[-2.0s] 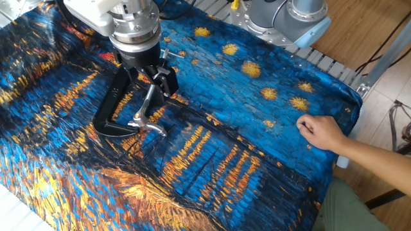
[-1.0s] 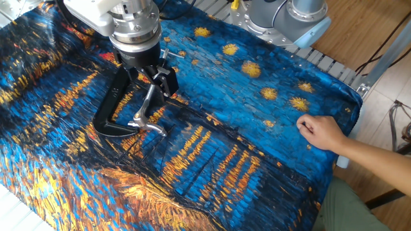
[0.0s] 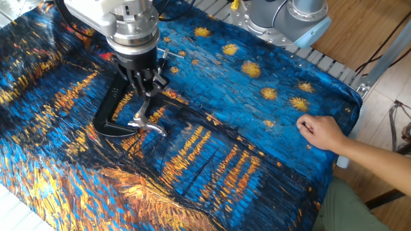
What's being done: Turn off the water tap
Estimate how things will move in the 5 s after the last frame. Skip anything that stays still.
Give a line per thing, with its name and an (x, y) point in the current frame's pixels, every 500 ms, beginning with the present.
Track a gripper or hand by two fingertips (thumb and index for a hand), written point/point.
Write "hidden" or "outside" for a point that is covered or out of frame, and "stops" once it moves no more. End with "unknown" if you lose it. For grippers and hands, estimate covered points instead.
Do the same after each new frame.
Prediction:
black robot gripper: (145, 96)/(149, 98) (144, 96)/(149, 98) (146, 96)/(151, 98) (150, 96)/(155, 98) (154, 96)/(159, 98) (154, 94)/(159, 96) (153, 90)/(157, 91) (147, 89)/(151, 91) (139, 96)/(143, 97) (138, 102)/(143, 103) (144, 104)/(148, 105)
human hand on the right: (300, 126)/(298, 123) (300, 126)/(298, 123) (300, 126)/(298, 123) (300, 126)/(298, 123) (300, 126)/(298, 123) (300, 126)/(297, 123) (300, 126)/(297, 123) (300, 126)/(297, 124) (300, 126)/(297, 124) (297, 126)/(296, 122) (268, 136)/(268, 129)
human hand on the left: outside outside outside outside outside (290, 227)/(284, 212) (350, 227)/(342, 213) (354, 229)/(347, 218) (343, 230)/(337, 222) outside outside

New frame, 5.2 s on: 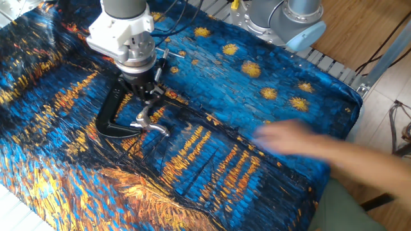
black robot gripper: (146, 105)/(151, 106) (152, 105)/(156, 106) (158, 105)/(162, 106) (161, 106)/(165, 107) (162, 108)/(166, 109) (161, 111)/(165, 112) (159, 111)/(164, 112) (156, 101)/(160, 102) (152, 89)/(156, 90) (146, 73)/(151, 74) (143, 63)/(147, 64)
human hand on the right: (254, 141)/(254, 132) (217, 140)/(220, 130) (172, 138)/(176, 128) (162, 137)/(168, 127) (163, 137)/(168, 127) (163, 136)/(168, 126) (164, 135)/(168, 126) (164, 136)/(168, 127) (164, 136)/(168, 127) (169, 139)/(170, 129) (182, 153)/(179, 144)

